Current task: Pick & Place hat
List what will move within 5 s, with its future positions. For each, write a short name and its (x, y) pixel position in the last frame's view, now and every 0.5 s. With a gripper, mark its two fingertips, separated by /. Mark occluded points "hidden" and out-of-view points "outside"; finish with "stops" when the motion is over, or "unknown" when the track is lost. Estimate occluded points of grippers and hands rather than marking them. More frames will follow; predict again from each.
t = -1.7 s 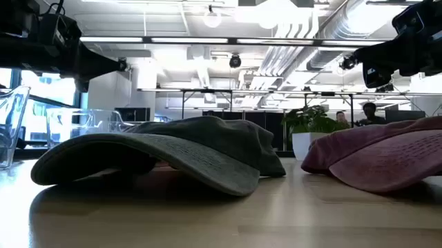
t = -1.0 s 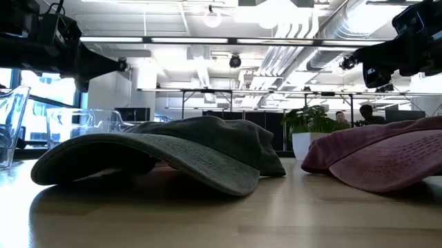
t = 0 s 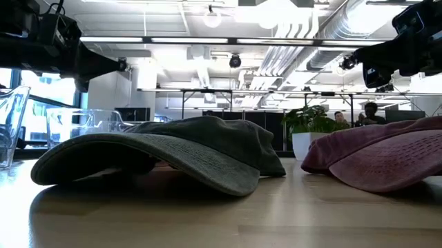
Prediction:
dark green baseball cap: (164, 154) (164, 154) (164, 154) (164, 154) (164, 154) (164, 154) (164, 154) (159, 155) (172, 142) (225, 109) (252, 94)
robot's left gripper: (121, 69)/(121, 69) (121, 69)/(121, 69) (119, 23)/(119, 23) outside (189, 15)/(189, 15) (224, 85)/(222, 79) (235, 125)/(228, 118) (230, 162)/(226, 160) (213, 142)/(213, 141) (237, 44)/(237, 44) (249, 43)/(249, 43)

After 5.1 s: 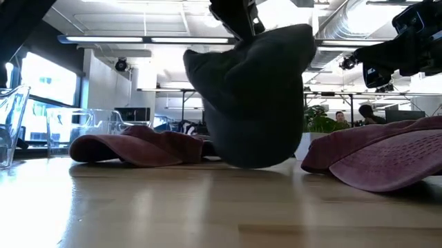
dark green baseball cap: (251, 94) (251, 91) (251, 84) (237, 58) (173, 28) hidden hidden hidden hidden hidden (11, 25)
robot's left gripper: (248, 39)/(248, 39) (253, 14)/(253, 14) (255, 16)/(255, 16) outside outside outside outside outside outside outside outside
robot's right gripper: (355, 55)/(354, 55) (355, 55)/(354, 55) (355, 55)/(354, 55) (355, 50)/(354, 51) (351, 51)/(350, 52) (341, 62)/(341, 62) stops

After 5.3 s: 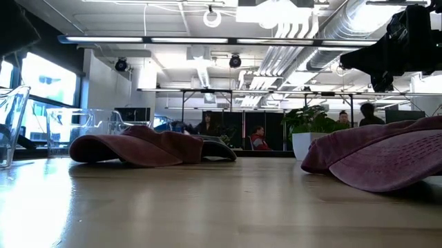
maroon baseball cap: (385, 153) (385, 153) (385, 153) (385, 153) (385, 153) (385, 153) (385, 153) (385, 153) (385, 153) (378, 157) (372, 162)
robot's left gripper: outside outside outside outside outside outside outside (218, 46)/(218, 46) (205, 46)/(205, 46) (186, 52)/(186, 52) (196, 50)/(196, 50)
robot's right gripper: (340, 59)/(340, 60) (340, 59)/(340, 59) (340, 59)/(340, 60) (341, 59)/(340, 59) (341, 60)/(340, 60) (341, 50)/(341, 51) (345, 34)/(345, 35) (360, 56)/(360, 57) (403, 132)/(412, 144) (387, 133)/(391, 144) (369, 105)/(357, 127)

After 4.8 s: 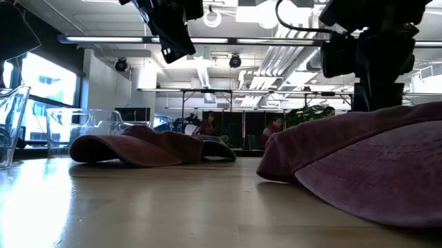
maroon baseball cap: (372, 162) (372, 162) (356, 158) (340, 153) (325, 149) (323, 145) (308, 117) (275, 67) (279, 58) (278, 60) (267, 64)
robot's left gripper: (193, 50)/(193, 50) (196, 52)/(196, 52) (208, 37)/(208, 37) (216, 13)/(216, 13) (204, 22)/(204, 22) (200, 25)/(200, 25) (207, 8)/(207, 8) outside (258, 8)/outside (259, 7)/outside outside
robot's right gripper: (374, 98)/(372, 111) (383, 152)/(356, 161) (363, 106)/(361, 109) (315, 77)/(315, 78) (308, 98)/(300, 113) (306, 167)/(300, 166) (286, 62)/(286, 66) outside outside outside outside

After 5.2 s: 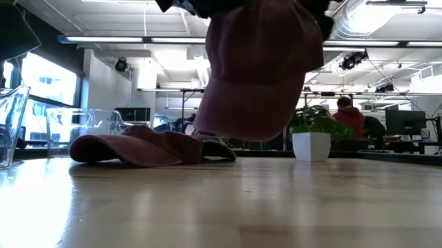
maroon baseball cap: (261, 65) (257, 55) (253, 45) (191, 55) (147, 69) (132, 90) (133, 104) (131, 113) (128, 121) stops
robot's left gripper: (243, 1)/(243, 1) (247, 16)/(247, 16) outside (182, 12)/(182, 12) (150, 36)/(150, 36) (139, 59)/(139, 59) (139, 79)/(139, 79) (137, 85)/(138, 86) (133, 63)/(140, 59) (132, 100)/(135, 100) (136, 70)/(136, 70)
robot's right gripper: outside/(283, 5) (282, 14)/(280, 27) outside outside outside outside outside outside outside outside outside

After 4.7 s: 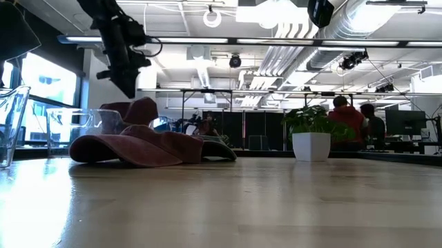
dark green baseball cap: (204, 148) (204, 148) (204, 148) (204, 148) (206, 148) (216, 140) (232, 91) (251, 61) (251, 69) (258, 72) (264, 65)
robot's left gripper: (131, 96)/(133, 96) (144, 54)/(144, 54) (193, 50)/(193, 50) (191, 116)/(200, 112) (187, 146)/(197, 145) (203, 146)/(203, 146) (223, 52)/(223, 52) (232, 28)/(232, 28) (230, 33)/(230, 33) (225, 19)/(221, 7) (262, 16)/(257, 7)
robot's right gripper: outside outside outside outside outside outside outside (261, 27)/(266, 38) (251, 28)/(251, 31) (260, 34)/(260, 34) (264, 14)/(264, 14)

